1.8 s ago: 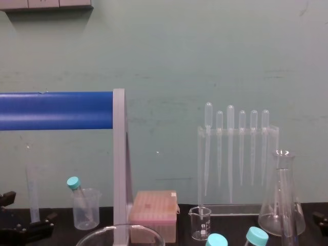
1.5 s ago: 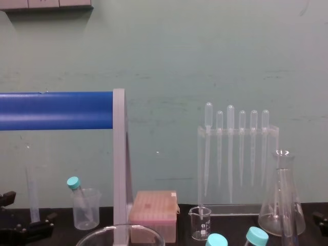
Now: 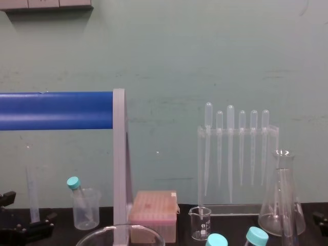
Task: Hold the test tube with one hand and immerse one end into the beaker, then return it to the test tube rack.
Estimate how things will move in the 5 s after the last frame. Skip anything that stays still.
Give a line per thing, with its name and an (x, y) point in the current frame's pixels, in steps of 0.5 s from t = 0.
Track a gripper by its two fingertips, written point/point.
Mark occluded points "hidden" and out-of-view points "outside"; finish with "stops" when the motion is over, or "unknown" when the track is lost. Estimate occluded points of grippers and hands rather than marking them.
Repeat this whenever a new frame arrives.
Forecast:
right gripper: (314, 216)/(327, 202) (318, 172)/(327, 160) (318, 130)/(327, 122) (297, 155)/(312, 145) (275, 179)/(297, 168) (265, 192)/(290, 180) (263, 196)/(288, 184) (261, 198)/(286, 187) (260, 199)/(286, 188) (262, 196)/(280, 188) (266, 194)/(275, 189)

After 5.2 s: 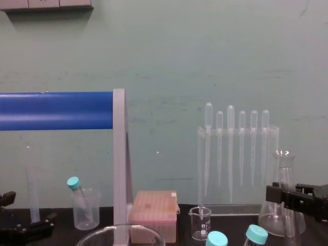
clear glass test tube: (291, 235) (291, 220) (291, 205) (291, 190) (278, 176) (270, 179) (270, 179) (270, 179) (270, 178) (237, 153) (190, 126)
right gripper: (268, 194)/(274, 189) (269, 176)/(275, 172) (270, 157)/(276, 154) (272, 138)/(277, 135) (260, 126)/(266, 123) (253, 132)/(259, 129) (252, 133)/(259, 130) (253, 132)/(259, 129) (252, 132)/(258, 129) (222, 105)/(227, 102) (175, 72)/(180, 71)

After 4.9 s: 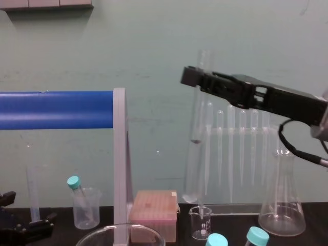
clear glass test tube: (198, 127) (159, 120) (136, 144) (120, 172) (116, 199) (117, 213) (117, 215) stops
right gripper: (183, 75)/(188, 73) (142, 61)/(147, 59) (117, 86)/(121, 83) (96, 116)/(101, 113) (89, 149)/(94, 144) (89, 166)/(93, 161) (90, 170)/(94, 164) stops

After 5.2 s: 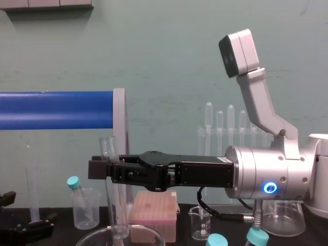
clear glass test tube: (117, 215) (117, 215) (117, 215) (117, 215) (117, 215) (117, 215) (117, 215) (117, 215) (117, 215) (117, 215) (118, 208)
right gripper: (90, 170)/(94, 164) (90, 170)/(94, 164) (90, 170)/(94, 164) (90, 170)/(94, 164) (90, 170)/(94, 164) (90, 170)/(94, 164) (90, 170)/(94, 164) (90, 170)/(94, 164) (90, 170)/(94, 164) (90, 170)/(94, 164) (90, 162)/(94, 157)

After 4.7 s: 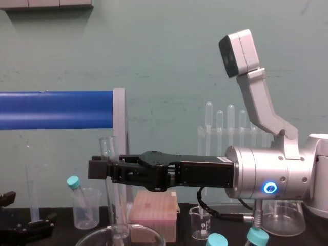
clear glass test tube: (117, 215) (119, 204) (143, 127) (216, 101) (271, 129) (289, 151) (301, 169) (299, 181) (294, 192) (292, 202) (289, 212)
right gripper: (90, 170)/(94, 164) (91, 157)/(95, 152) (127, 71)/(131, 68) (202, 51)/(207, 48) (252, 78)/(257, 74) (268, 98)/(274, 95) (278, 116)/(284, 113) (275, 130)/(281, 127) (269, 144)/(275, 141) (266, 156)/(271, 152) (263, 168)/(268, 164)

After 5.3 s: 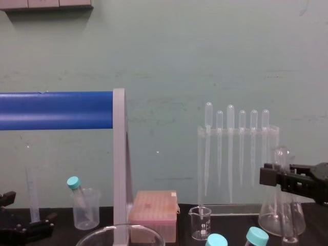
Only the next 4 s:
clear glass test tube: (288, 218) (287, 222) (286, 226) (288, 226) (289, 236) stops
right gripper: (261, 176)/(265, 171) (261, 181)/(266, 176) (261, 186)/(266, 181) (257, 187)/(266, 178) (256, 190)/(270, 176) (264, 162)/(280, 150) (295, 132)/(327, 121) (291, 168)/(322, 158) (288, 197)/(318, 187)

